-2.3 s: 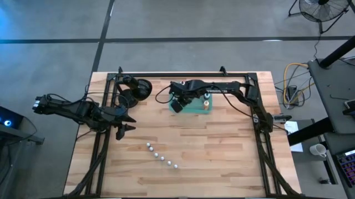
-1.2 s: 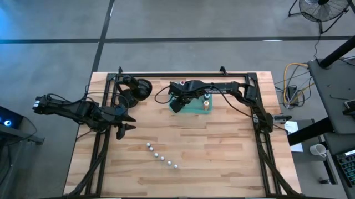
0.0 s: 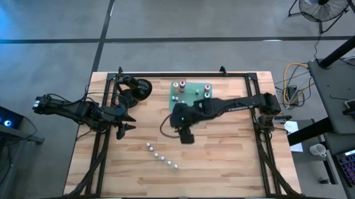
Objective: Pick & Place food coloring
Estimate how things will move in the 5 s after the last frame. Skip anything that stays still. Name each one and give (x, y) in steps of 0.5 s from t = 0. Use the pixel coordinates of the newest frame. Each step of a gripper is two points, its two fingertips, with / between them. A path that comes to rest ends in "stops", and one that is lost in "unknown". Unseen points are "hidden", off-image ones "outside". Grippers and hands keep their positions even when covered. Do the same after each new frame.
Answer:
robot's right gripper: (175, 131)/(174, 124) (174, 147)/(175, 141) (179, 156)/(178, 150) (183, 174)/(179, 166) (179, 176)/(175, 167) (178, 175)/(176, 166) (179, 174)/(177, 165) (179, 174)/(177, 166) (176, 175)/(173, 166) (176, 172)/(175, 163) (175, 170)/(175, 163)

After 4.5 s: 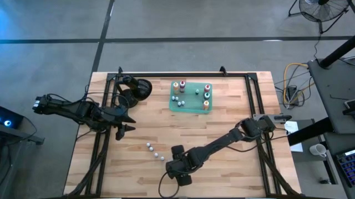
robot's right gripper: (176, 172)/(175, 163) (175, 170)/(175, 163) (175, 170)/(174, 165) (174, 167)/(174, 165) (177, 155)/(178, 153) (182, 106)/(184, 105) (186, 93)/(188, 93) (184, 92)/(185, 92) (184, 95)/(186, 95) (182, 95)/(186, 94) (166, 116)/(167, 112)

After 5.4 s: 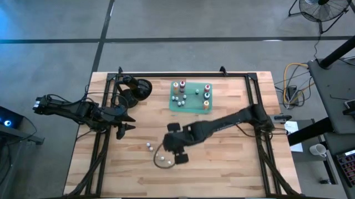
small white-capped food coloring bottle: (148, 145) (148, 145) (148, 145) (148, 145) (148, 145) (148, 145) (148, 145) hidden hidden hidden (166, 115)
robot's left gripper: (136, 122)/(136, 127) (136, 122)/(136, 128) (141, 121)/(141, 126) (149, 127)/(149, 133) (149, 132)/(147, 138) (148, 140)/(146, 146) (152, 142)/(149, 147) (151, 143)/(149, 147) (150, 143)/(149, 146) (151, 142)/(150, 144) (163, 120)/(163, 121)
robot's right gripper: (170, 148)/(169, 143) (171, 164)/(170, 156) (173, 161)/(175, 152) (182, 152)/(183, 143) (195, 144)/(195, 135) (202, 140)/(201, 131) (200, 136)/(199, 127) (201, 136)/(200, 128) (198, 134)/(197, 125) (197, 133)/(197, 125) (207, 112)/(211, 106)

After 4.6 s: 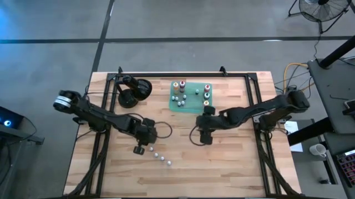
small white-capped food coloring bottle: hidden (166, 115) hidden hidden hidden hidden (190, 103) stops
robot's left gripper: (152, 141)/(152, 142) (167, 115)/(166, 116) (191, 97)/(191, 98) (191, 102)/(191, 102) (190, 101)/(190, 104) (190, 96)/(190, 99) (168, 113)/(167, 118) (152, 142)/(149, 146) (152, 145)/(150, 149) (154, 148)/(152, 152) (153, 149)/(151, 152)
robot's right gripper: (197, 131)/(198, 123) (211, 112)/(214, 106) (212, 111)/(216, 106) (214, 112)/(218, 107) (214, 112)/(219, 107) (214, 113)/(219, 107) (212, 113)/(215, 107) (208, 113)/(211, 107) stops

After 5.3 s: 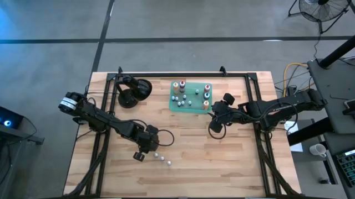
robot's left gripper: (154, 148)/(153, 151) (155, 143)/(155, 144) (169, 104)/(169, 106) (174, 96)/(175, 97) (177, 98)/(177, 99) (176, 102)/(177, 103) (176, 104)/(177, 106) (176, 104)/(176, 106) (176, 102)/(177, 104) (173, 110)/(173, 114) (160, 138)/(158, 141)

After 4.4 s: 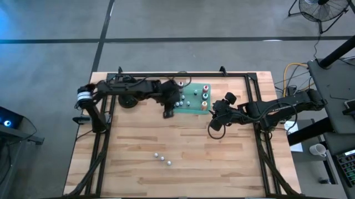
robot's left gripper: (175, 105)/(175, 108) (162, 132)/(160, 135) (157, 150)/(155, 153) (157, 155)/(155, 158) (159, 153)/(155, 160) (159, 154)/(156, 160) (159, 155)/(157, 159) (159, 155)/(158, 157) (159, 154)/(158, 156) (160, 145)/(159, 146) (178, 111)/(178, 112)
robot's right gripper: (209, 110)/(213, 104) (209, 112)/(212, 105) (206, 124)/(209, 119) (205, 140)/(208, 135) (204, 142)/(207, 136) (204, 141)/(207, 136) (204, 140)/(207, 135) (203, 142)/(206, 136) (208, 140)/(210, 135) (220, 149)/(223, 145) (226, 161)/(229, 158)

